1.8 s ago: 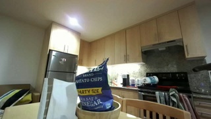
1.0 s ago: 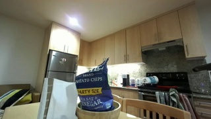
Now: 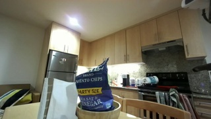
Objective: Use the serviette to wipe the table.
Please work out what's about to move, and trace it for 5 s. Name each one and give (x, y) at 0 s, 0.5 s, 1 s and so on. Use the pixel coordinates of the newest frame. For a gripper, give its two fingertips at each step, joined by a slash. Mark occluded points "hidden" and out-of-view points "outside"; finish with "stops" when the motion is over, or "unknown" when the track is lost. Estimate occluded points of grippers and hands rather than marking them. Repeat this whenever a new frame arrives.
gripper: outside (209, 103)/outside (200, 118)/outside outside outside outside outside outside outside outside outside

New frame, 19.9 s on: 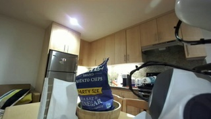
gripper: outside outside outside outside outside outside outside outside outside outside (141, 113)/(131, 117)

